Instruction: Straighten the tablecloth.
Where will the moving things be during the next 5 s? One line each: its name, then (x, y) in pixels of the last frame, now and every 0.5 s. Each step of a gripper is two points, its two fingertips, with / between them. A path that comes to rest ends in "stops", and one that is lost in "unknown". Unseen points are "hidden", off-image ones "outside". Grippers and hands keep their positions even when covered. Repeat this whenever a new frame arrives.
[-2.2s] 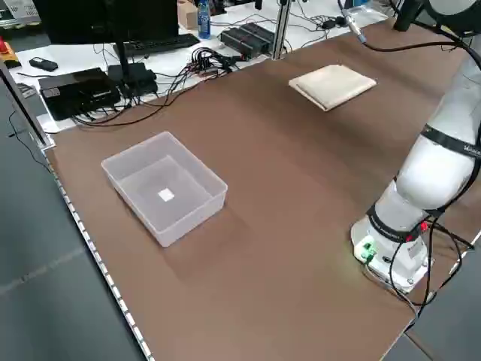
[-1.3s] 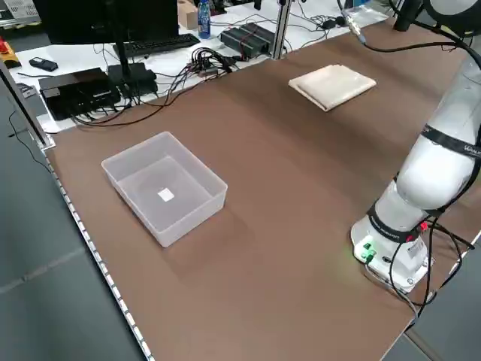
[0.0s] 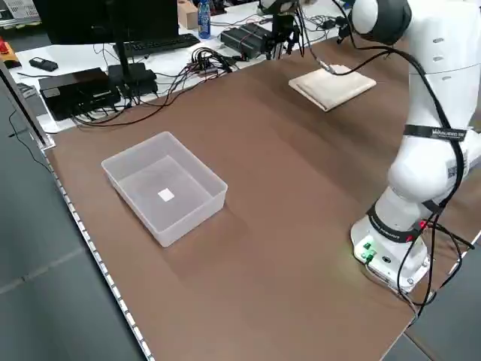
left gripper: (269, 59)/(289, 53) (277, 70)/(295, 63) (285, 81)/(301, 73) (290, 85)/(303, 78) (294, 87)/(305, 81) (298, 87)/(305, 84) (301, 86)/(303, 85) (304, 87)/(307, 85) (319, 88)/(321, 87) (332, 90)/(334, 88) (344, 92)/(347, 91)
right gripper: (337, 42)/(340, 44) (335, 52)/(338, 53) (332, 61)/(335, 63) (331, 65)/(334, 66) (330, 68)/(333, 69) stops

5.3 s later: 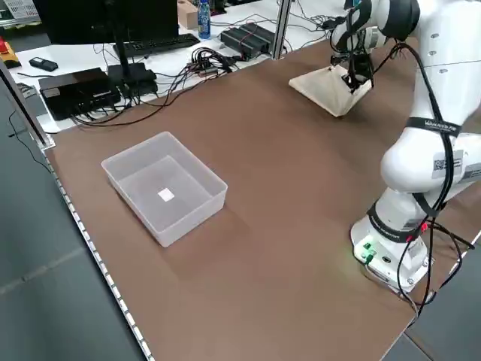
cream tablecloth: (332, 89) (335, 90) (338, 91) (345, 94) (352, 97) stops
left gripper: (352, 93)/(354, 92) (362, 98)/(365, 96) (370, 101)/(374, 98) (365, 97)/(377, 93) (361, 93)/(379, 87) (341, 77)/(361, 70) (310, 53)/(330, 46) (292, 35)/(313, 29) (277, 18)/(300, 12) (271, 16)/(294, 10) (271, 23)/(294, 16)
right gripper: (329, 69)/(332, 70) (330, 70)/(332, 71) (330, 70)/(332, 71) (329, 70)/(331, 71) (327, 70)/(330, 71) (336, 61)/(339, 62) (351, 47)/(354, 48) (362, 50)/(365, 53) (371, 58)/(374, 62) (372, 65)/(375, 71) (368, 72)/(370, 80)

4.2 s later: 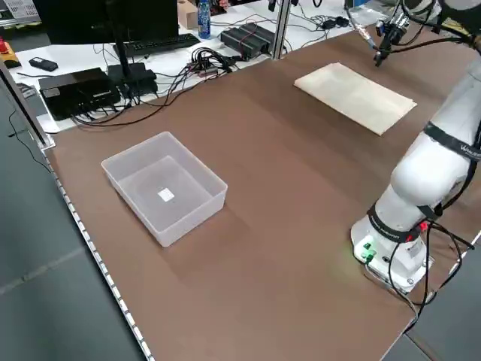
cream tablecloth: (355, 98) (355, 98) (355, 98) (355, 97) (355, 96) (357, 94) (364, 89) (386, 81) (402, 76) (409, 73) (417, 70)
left gripper: (271, 11)/(295, 6) (271, 18)/(294, 12) (272, 23)/(294, 16) (272, 23)/(295, 17) (273, 23)/(295, 17) (271, 24)/(294, 18) (269, 25)/(292, 18) stops
right gripper: (375, 61)/(378, 66) (371, 68)/(373, 75) (368, 73)/(369, 80) (366, 77)/(368, 81) (364, 80)/(367, 82) (366, 79)/(368, 80) (372, 74)/(375, 76) (393, 64)/(396, 66) (409, 57)/(411, 58) (417, 52)/(419, 54) (425, 48)/(427, 49)

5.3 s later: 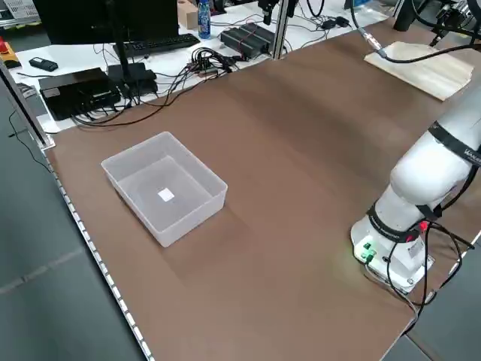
cream tablecloth: (421, 68) (419, 71) (419, 71) (419, 71) (419, 71) (419, 71) (419, 71) (419, 69) (417, 68) (414, 66) (405, 70)
right gripper: (430, 45)/(432, 47) (432, 32)/(431, 44) (432, 44)/(430, 52) (432, 51)/(430, 58) (431, 55)/(431, 61) (429, 58)/(431, 61) (427, 58)/(430, 60) (425, 55)/(428, 56) (418, 51)/(421, 53) (409, 47)/(412, 49) (397, 48)/(400, 51)

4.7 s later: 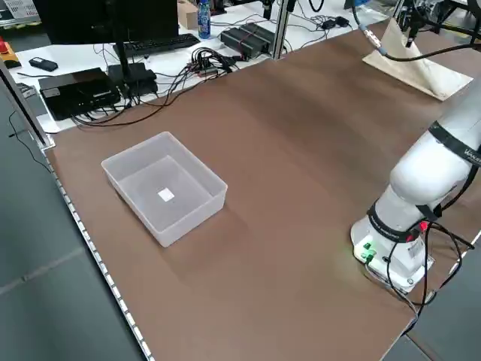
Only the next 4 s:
cream tablecloth: (413, 65) (400, 74) (387, 83) (374, 92) stops
right gripper: (406, 46)/(409, 47) (391, 49)/(394, 53) (377, 51)/(380, 58) (362, 54)/(365, 64) (377, 32)/(380, 41) (389, 14)/(392, 23) outside outside outside

